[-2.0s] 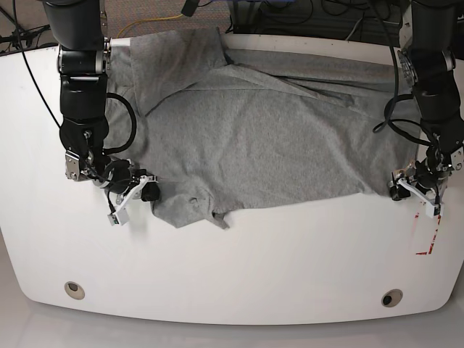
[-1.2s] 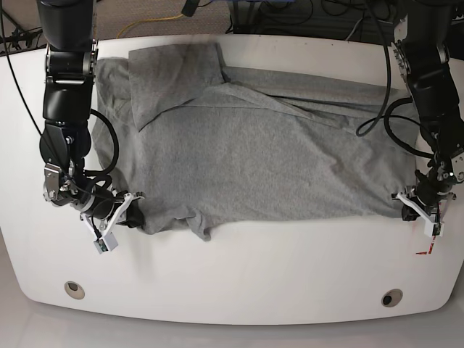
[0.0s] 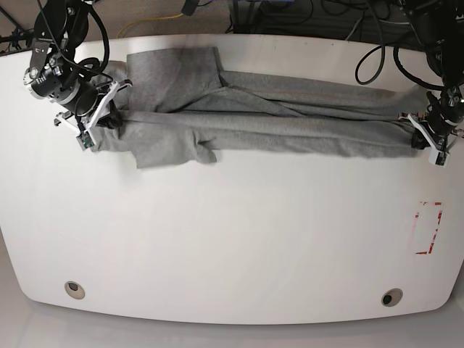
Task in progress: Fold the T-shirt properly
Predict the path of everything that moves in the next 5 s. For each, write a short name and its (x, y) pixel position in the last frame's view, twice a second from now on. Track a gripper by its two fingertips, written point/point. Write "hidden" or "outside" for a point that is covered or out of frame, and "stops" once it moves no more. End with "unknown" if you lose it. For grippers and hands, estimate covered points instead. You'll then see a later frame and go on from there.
robot's left gripper: (419, 152)/(418, 152) (427, 137)/(408, 132) (427, 161)/(404, 154) (410, 136)/(389, 127) (410, 132)/(388, 123) (406, 128)/(386, 120) (427, 137)/(406, 133) (455, 123)/(429, 127) (430, 119)/(405, 121) (412, 121)/(409, 121) (408, 136)/(405, 135)
robot's right gripper: (119, 126)/(118, 127) (126, 98)/(106, 104) (135, 143)/(114, 150) (151, 166)/(132, 171) (166, 157)/(162, 159) (126, 141)/(126, 141) (129, 111)/(111, 117) (145, 118)/(123, 125) (147, 116)/(125, 122) (146, 110)/(126, 114) (144, 112)/(127, 115)

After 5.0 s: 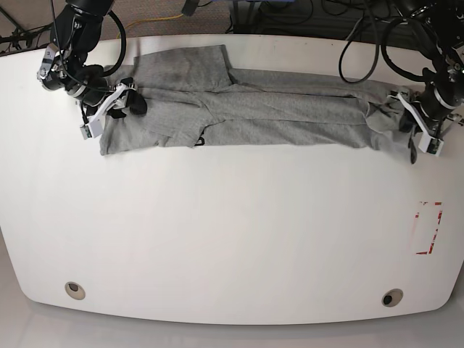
grey T-shirt: (246, 104) (238, 102) (231, 102) (228, 101) (225, 100) (227, 97) (231, 93) (223, 99) (218, 108) (227, 115) (238, 118)
robot's left gripper: (408, 136)/(405, 135) (331, 126)/(328, 125) (291, 127)/(288, 125) (259, 129)/(241, 112) (296, 144)/(277, 129) (352, 120)/(338, 112) (345, 91)/(332, 83) (344, 88)/(330, 81) (311, 107)/(297, 101) (300, 110)/(286, 105) (300, 110)/(286, 105)
robot's right gripper: (144, 112)/(127, 115) (162, 109)/(146, 112) (162, 109)/(146, 113) (162, 109)/(145, 113) (153, 111)/(136, 115) (108, 114)/(94, 112) (149, 112)/(135, 111) (144, 118)/(142, 118) (145, 130)/(142, 130) (193, 135)/(190, 136) (228, 138)/(225, 139)

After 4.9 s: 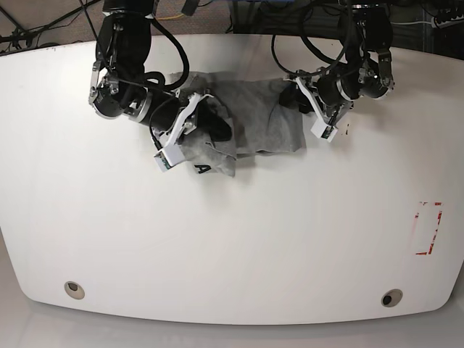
grey T-shirt: (236, 118) (244, 120) (258, 118) (262, 117) (263, 118) (265, 124) (267, 130) (284, 139) (282, 139) (307, 141) (397, 140)
robot's left gripper: (300, 110)/(286, 105) (299, 110)/(286, 105) (335, 128)/(320, 125) (367, 164)/(351, 161) (298, 138)/(284, 130) (316, 134)/(303, 127) (302, 179)/(289, 171) (311, 217)/(297, 206) (295, 164)/(272, 150) (341, 157)/(315, 150) (442, 151)/(419, 141)
robot's right gripper: (225, 139)/(223, 141) (282, 125)/(261, 138) (263, 121)/(241, 141) (225, 141)/(205, 155) (219, 158)/(212, 161) (226, 147)/(220, 151) (241, 125)/(235, 130) (269, 133)/(263, 138) (218, 144)/(211, 148) (184, 146)/(176, 150) (179, 151)/(172, 155)

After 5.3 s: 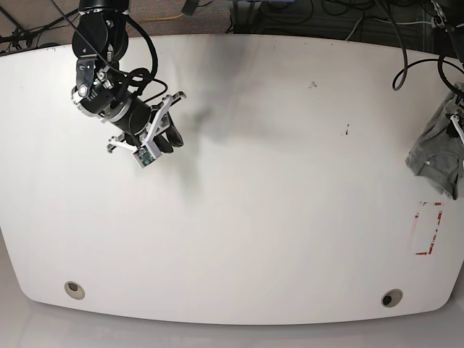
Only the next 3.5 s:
robot's left gripper: outside/(453, 137) (455, 176)/(432, 166) (392, 187)/(364, 183) (368, 92)/(341, 88) (362, 9)/(335, 4) outside (334, 1)/outside (335, 15)/(316, 14)
robot's right gripper: (180, 147)/(172, 151) (168, 174)/(161, 179) (153, 174)/(145, 177) (138, 93)/(130, 95) (144, 23)/(137, 25) outside (174, 1)/(168, 1) (166, 23)/(160, 23)

